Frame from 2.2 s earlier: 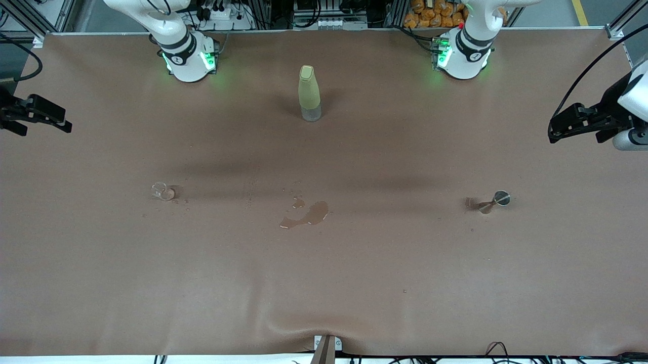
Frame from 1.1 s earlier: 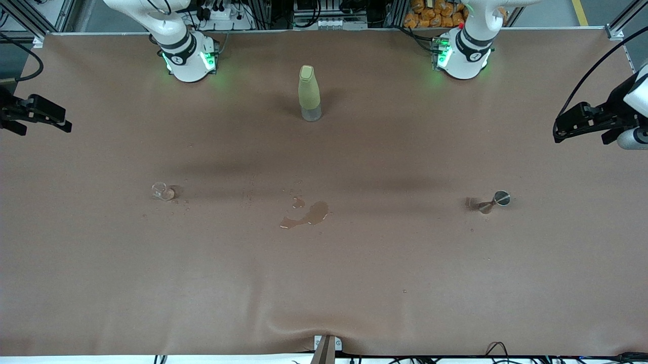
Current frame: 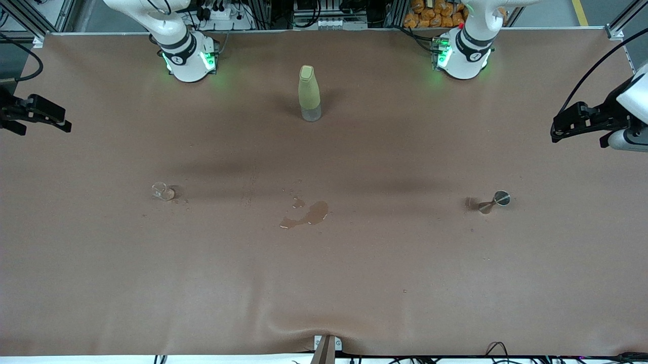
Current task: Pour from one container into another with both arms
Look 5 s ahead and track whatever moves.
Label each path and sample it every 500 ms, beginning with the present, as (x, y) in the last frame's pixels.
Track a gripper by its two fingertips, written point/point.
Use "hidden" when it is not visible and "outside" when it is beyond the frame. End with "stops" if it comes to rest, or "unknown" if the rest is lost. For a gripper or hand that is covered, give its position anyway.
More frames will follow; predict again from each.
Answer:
robot's left gripper: (555, 139)/(599, 144) (569, 149)/(606, 164) (580, 167)/(603, 188) (577, 183)/(588, 210) (549, 190)/(555, 219) (535, 188)/(539, 217) (523, 187)/(525, 215) (509, 189)/(510, 217) (496, 189)/(496, 217) stops
robot's right gripper: (27, 131)/(69, 128) (26, 131)/(68, 128) (25, 131)/(67, 128) (0, 134)/(45, 122) outside/(11, 110) outside outside (19, 183)/(32, 151) (57, 196)/(66, 166) (84, 201)/(92, 173) (108, 197)/(115, 171)

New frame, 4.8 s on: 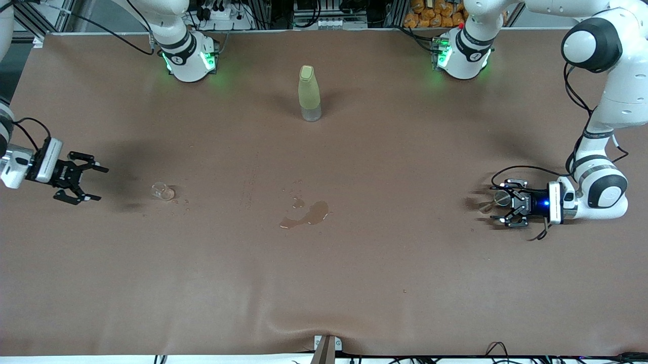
metal jigger: (494, 202) (494, 202) (495, 204) (492, 204) (485, 208) (457, 215) (394, 229) (333, 218) (305, 208) (292, 199) (280, 191)
robot's left gripper: (491, 190)/(491, 216) (492, 195)/(493, 216) (491, 202)/(492, 209) (489, 202)/(489, 208) (480, 205)/(480, 211) (456, 210)/(455, 217) (389, 228)/(389, 235) (328, 216)/(328, 223) (306, 206)/(306, 213) (292, 196)/(292, 203) (279, 192)/(279, 198)
robot's right gripper: (100, 198)/(107, 172) (119, 195)/(125, 171) (133, 193)/(140, 170) (139, 193)/(147, 169) (140, 197)/(150, 174) (141, 201)/(152, 178) (150, 206)/(161, 183) (157, 210)/(168, 187) (164, 213)/(175, 189) (173, 209)/(179, 197) (178, 205)/(180, 201)

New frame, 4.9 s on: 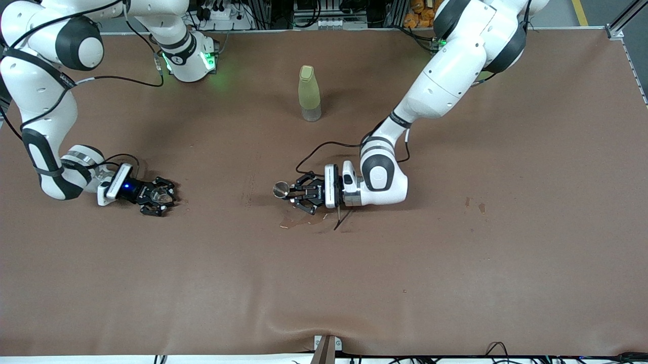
small clear glass: (164, 195) (173, 193) (175, 191) (171, 181) (183, 170) (207, 165) (240, 162) (262, 159) (265, 158) stops
metal jigger: (281, 191) (277, 190) (279, 192) (286, 199) (286, 199) (279, 191) (271, 184) stops
robot's left gripper: (282, 192)/(282, 198) (276, 191)/(277, 198) (278, 193)/(278, 199) (288, 202)/(288, 208) (287, 201)/(287, 207) (279, 193)/(279, 199) (271, 184)/(271, 190) stops
robot's right gripper: (176, 205)/(178, 201) (186, 201)/(188, 197) (191, 197)/(192, 192) (187, 185)/(187, 180) (201, 171)/(201, 165) (226, 169)/(227, 163) (260, 166)/(260, 160) (286, 162)/(287, 156) (285, 160)/(286, 155) (285, 164)/(286, 158) (291, 164)/(291, 158)

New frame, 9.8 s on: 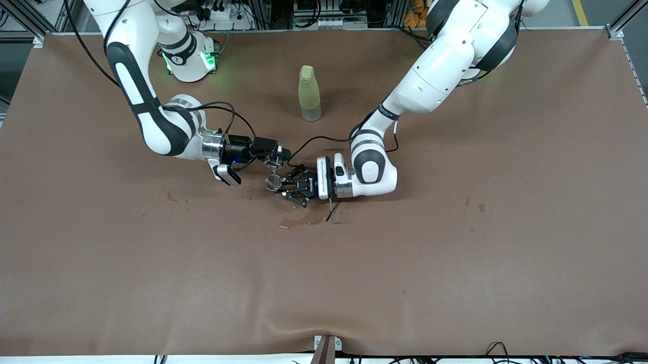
small clear glass: (273, 160) (273, 159) (273, 158) (267, 158) (238, 164) (185, 162) (143, 158) (128, 159) (147, 167) (165, 174) (174, 177)
metal jigger: (274, 184) (275, 183) (276, 182) (280, 184) (295, 199) (343, 225) (412, 218) (475, 215) (477, 215) stops
robot's left gripper: (273, 185)/(273, 191) (274, 183)/(274, 189) (275, 181)/(275, 187) (276, 183)/(276, 189) (288, 194)/(289, 201) (339, 225)/(340, 232) (407, 215)/(407, 222) (470, 214)/(471, 221) (472, 213)/(474, 220) (475, 214)/(477, 220) (477, 211)/(479, 221)
robot's right gripper: (297, 156)/(296, 154) (297, 156)/(296, 154) (296, 155)/(295, 155) (295, 155)/(294, 155) (269, 163)/(268, 158) (210, 162)/(210, 156) (164, 163)/(165, 158) (149, 167)/(150, 162) (166, 174)/(167, 169) (183, 178)/(183, 174) (190, 183)/(191, 178)

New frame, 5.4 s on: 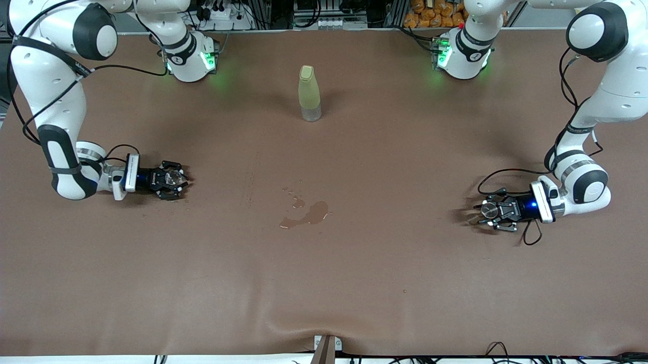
robot's left gripper: (475, 209)/(479, 223) (504, 211)/(510, 233) (547, 200)/(552, 224) (622, 167)/(642, 196) outside (603, 143)/(644, 157) (574, 149)/(618, 152) (562, 138)/(612, 142) (552, 136)/(600, 141) (550, 133)/(598, 138) (549, 131)/(598, 136)
robot's right gripper: (191, 184)/(192, 179) (191, 189)/(192, 174) (179, 196)/(181, 171) (141, 198)/(142, 172) (87, 191)/(91, 162) (42, 169)/(57, 140) (16, 136)/(40, 114) (20, 122)/(53, 105) (37, 116)/(75, 104) (34, 113)/(73, 104) (29, 111)/(71, 106)

